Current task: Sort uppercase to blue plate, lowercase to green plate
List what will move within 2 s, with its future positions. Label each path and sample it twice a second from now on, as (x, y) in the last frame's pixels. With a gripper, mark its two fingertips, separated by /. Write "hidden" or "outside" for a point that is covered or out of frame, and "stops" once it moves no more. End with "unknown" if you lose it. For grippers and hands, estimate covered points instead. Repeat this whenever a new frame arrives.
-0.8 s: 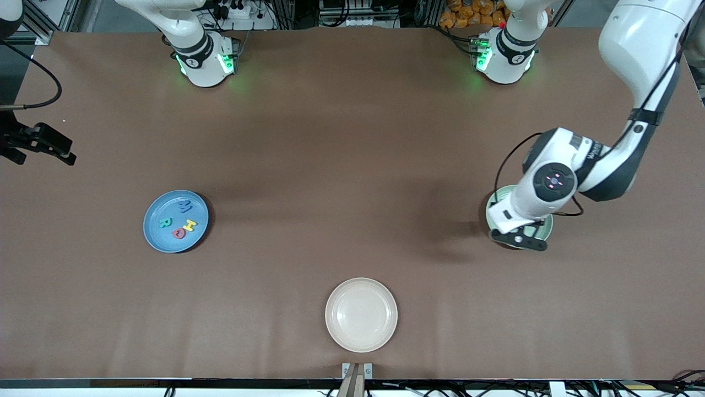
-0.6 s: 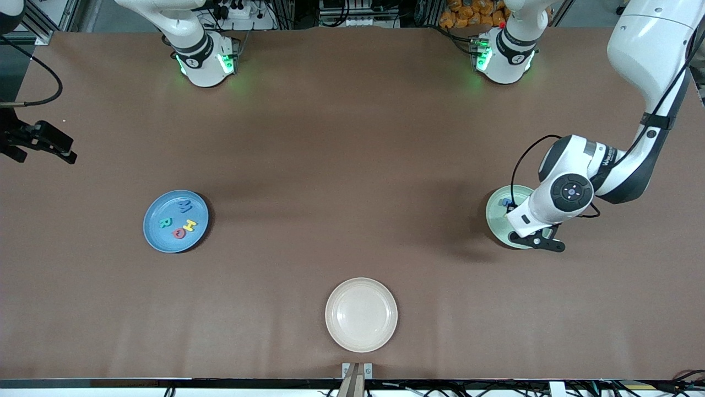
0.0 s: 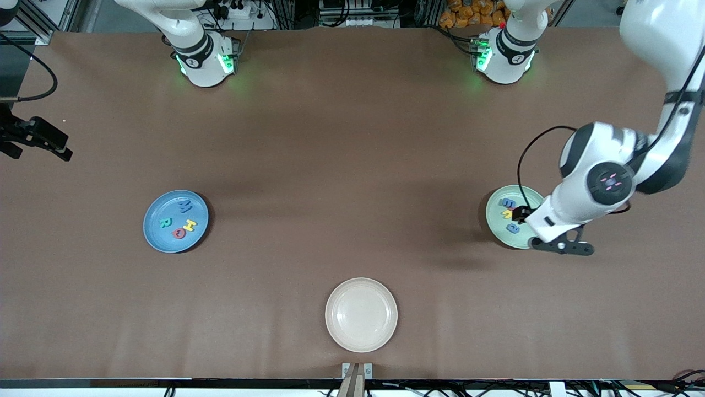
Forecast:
robot's left gripper: (520, 222)/(555, 226) (537, 190)/(580, 190) (574, 160)/(619, 156) (579, 145)/(624, 142) (584, 138)/(630, 137)

